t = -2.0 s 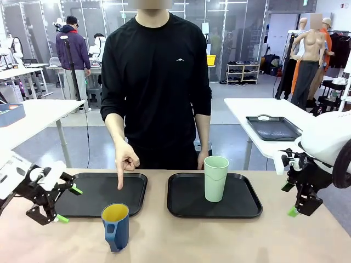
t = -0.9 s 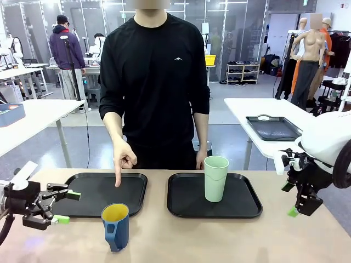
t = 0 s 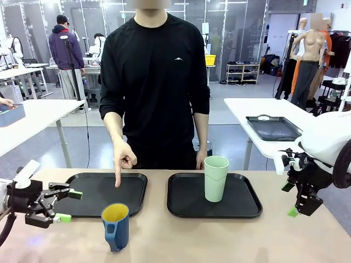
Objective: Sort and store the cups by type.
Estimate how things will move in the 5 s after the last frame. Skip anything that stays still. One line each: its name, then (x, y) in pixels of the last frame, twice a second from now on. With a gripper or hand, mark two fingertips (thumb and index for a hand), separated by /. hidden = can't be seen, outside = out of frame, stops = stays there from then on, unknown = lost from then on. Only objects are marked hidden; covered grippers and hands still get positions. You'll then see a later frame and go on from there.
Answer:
blue mug with yellow interior: (116, 226) (116, 226) (116, 226) (116, 226) (116, 226) (116, 226) (116, 226) (119, 223) (120, 221) (120, 214) (104, 205)
hand on the left: (134, 163)/(117, 186) (135, 165)/(118, 187) (136, 166)/(119, 189) (136, 167)/(120, 190) (136, 168)/(120, 191) (137, 168)/(122, 191) (137, 168)/(122, 191) (137, 168)/(121, 190) (136, 157)/(128, 166) (125, 161)/(123, 166) (122, 162)/(121, 168)
robot's left gripper: (72, 219)/(82, 197) (85, 223)/(95, 202) (94, 232)/(106, 211) (100, 235)/(112, 214) (105, 236)/(117, 216) (109, 240)/(122, 219) (118, 238)/(130, 218) (125, 228)/(134, 213) (130, 222)/(133, 217) (125, 223)/(135, 206) (108, 206)/(119, 189)

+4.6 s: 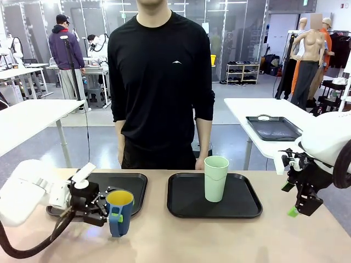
blue mug with yellow interior: (120, 213) (100, 203) (85, 195) (86, 192) (91, 179) (95, 172) (97, 173) (99, 176) (101, 178) stops
hand on the right: (196, 171)/(200, 176) (196, 171)/(200, 176) (195, 171)/(199, 175) (195, 171)/(199, 175) (195, 171)/(199, 175) (195, 170)/(199, 175) (194, 170)/(199, 174) (194, 170)/(198, 174) (193, 170)/(198, 173) (192, 169)/(196, 173) (188, 169)/(193, 172)
robot's left gripper: (124, 219)/(134, 203) (102, 204)/(112, 187) (89, 200)/(100, 183) (90, 201)/(101, 184) (95, 187)/(103, 172) (102, 173)/(107, 160) (103, 174)/(108, 162) (105, 179)/(110, 167) (107, 180)/(111, 168) (108, 183)/(112, 171) (107, 184)/(112, 170)

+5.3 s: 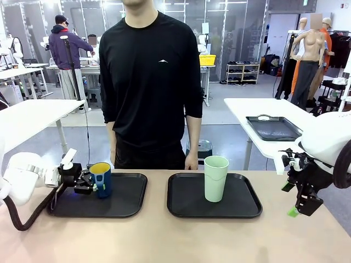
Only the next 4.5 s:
blue mug with yellow interior: (101, 179) (98, 179) (94, 180) stops
black tray: (99, 195) (95, 195) (92, 195) stops
robot's left gripper: (105, 188)/(111, 172) (103, 189)/(109, 174) (97, 188)/(102, 173) (93, 189)/(98, 174) (88, 188)/(93, 175) (81, 190)/(85, 177) (66, 191)/(70, 177) (58, 190)/(60, 175) stops

